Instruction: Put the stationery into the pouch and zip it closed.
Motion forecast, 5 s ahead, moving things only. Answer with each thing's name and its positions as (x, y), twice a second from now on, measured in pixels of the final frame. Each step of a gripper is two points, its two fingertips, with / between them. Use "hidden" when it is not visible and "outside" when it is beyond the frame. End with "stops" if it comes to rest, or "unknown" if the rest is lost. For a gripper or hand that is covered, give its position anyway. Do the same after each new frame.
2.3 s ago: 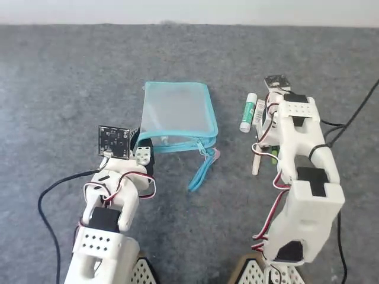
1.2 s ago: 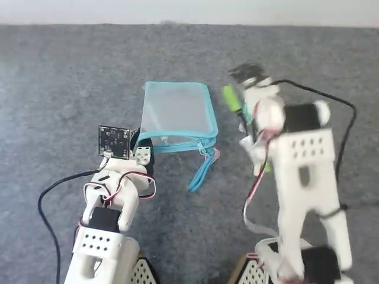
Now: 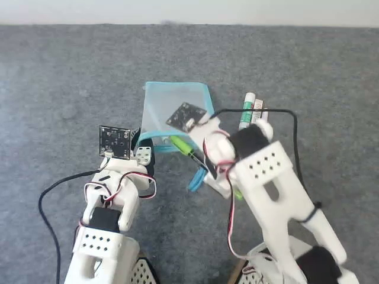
green and black pen: (207, 167) (195, 153) (184, 150) (191, 143) (194, 134) hidden hidden (179, 110) stops
white pen: (260, 142) (260, 142) (260, 142) hidden (260, 142) (260, 142) (260, 142) (260, 142) (259, 142) (256, 142) (266, 134)
right gripper: (204, 169)/(208, 165) (197, 157)/(201, 153) (186, 155)/(190, 151) (193, 147)/(197, 143) (192, 137)/(197, 132) (173, 133)/(184, 122) (189, 132)/(204, 122) (231, 133)/(248, 128) (249, 135)/(264, 133) (252, 138)/(261, 137) (264, 135)/(270, 134)

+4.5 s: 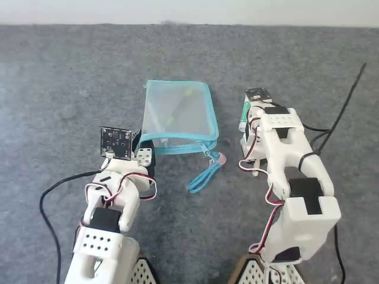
white pen: (256, 142) (266, 134) (228, 143) (206, 142) (192, 137) (178, 131) (164, 130) (160, 131) stops
right gripper: (252, 138)/(261, 137) (264, 135)/(270, 134) (235, 156)/(241, 152) (215, 156)/(220, 151) (199, 148)/(204, 143) (183, 141)/(188, 136) (166, 136)/(177, 126) (166, 133)/(180, 120) (181, 159)/(193, 147) (173, 152)/(185, 141) (178, 144)/(191, 134)

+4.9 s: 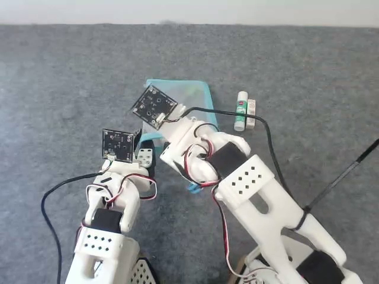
white eraser with barcode: (251, 114) (251, 114) hidden (251, 114) (251, 114) (250, 115) (250, 115) (252, 115) (255, 115) (258, 121) hidden
right gripper: (167, 146)/(179, 135) (224, 135)/(238, 130) (242, 125)/(257, 121) (244, 110)/(259, 108) (249, 111)/(263, 111) (247, 112)/(260, 111) (246, 111)/(259, 110) (247, 112)/(260, 111) (250, 116)/(261, 115) (253, 121)/(263, 121) (229, 144)/(239, 140)

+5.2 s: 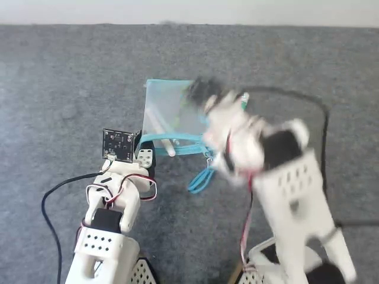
blue-trimmed mesh zipper pouch: (179, 117) (179, 117) (174, 110) stops
green and black pen: (184, 109) (184, 109) (186, 102) (187, 102) (188, 102) stops
white pen: (160, 131) (160, 131) (162, 115) (164, 113) (166, 111) (168, 108) (169, 107) stops
white eraser with barcode: hidden hidden (176, 157) hidden hidden hidden hidden (166, 108) stops
right gripper: (217, 156)/(227, 149) (192, 183)/(200, 175) (174, 160)/(181, 152) (174, 150)/(182, 143) (175, 140)/(183, 133) (191, 133)/(202, 126) (211, 125)/(227, 120) (232, 118)/(251, 113) (237, 128)/(255, 123) (237, 131)/(255, 127) (237, 131)/(255, 127)

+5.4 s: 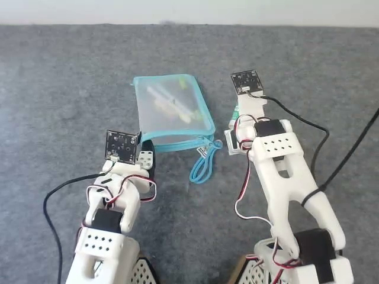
green and white glue stick: (239, 111) (239, 111) (239, 111) (239, 111) (239, 111) (239, 111) (238, 116) (224, 136) (209, 156) (201, 167) hidden
right gripper: (237, 131)/(255, 127) (237, 134)/(255, 129) (236, 124)/(254, 121) (235, 114)/(254, 113) (234, 107)/(252, 107) (233, 110)/(247, 111) (233, 115)/(244, 115) (219, 137)/(229, 134) (206, 159)/(214, 152) (190, 161)/(197, 153) (170, 135)/(178, 127)

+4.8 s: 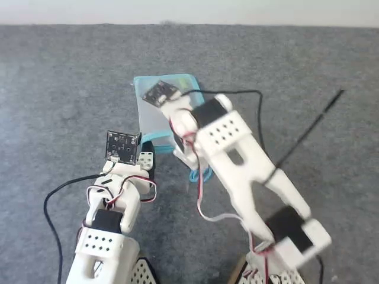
blue-trimmed mesh zipper pouch: (174, 112) (157, 106) (155, 103) (159, 105) (163, 108) (166, 111) (166, 110) (166, 110) (169, 110) (191, 125) (199, 131)
green and black pen: (190, 101) hidden hidden hidden hidden (181, 96) (181, 96) (181, 96) (182, 97) (214, 122) (226, 131)
white pen: hidden (152, 99) hidden hidden hidden (162, 99) (162, 98) (162, 98) (165, 99) (197, 115) (209, 120)
white eraser with barcode: hidden (139, 99) (132, 94) (134, 93) (139, 92) (143, 92) (143, 92) (143, 92) (146, 92) (185, 100) (200, 103)
green and white glue stick: hidden hidden (137, 104) (141, 105) (145, 105) (149, 105) (149, 105) (149, 105) (151, 105) (180, 115) (191, 118)
left gripper: (141, 133)/(147, 141) (137, 133)/(146, 138) (137, 132)/(146, 136) (138, 132)/(146, 137) (139, 133)/(147, 139) (140, 133)/(147, 140) (140, 133)/(147, 140) (140, 133)/(147, 140) (142, 134)/(149, 140) (148, 135)/(155, 144) (151, 135)/(157, 146)
right gripper: (177, 144)/(185, 137) (159, 120)/(168, 112) (147, 114)/(159, 104) (163, 122)/(176, 112) (186, 133)/(200, 124) (205, 142)/(218, 133) (205, 139)/(213, 133) (204, 136)/(209, 133) (215, 142)/(219, 139) (193, 172)/(199, 162) (191, 188)/(207, 162)

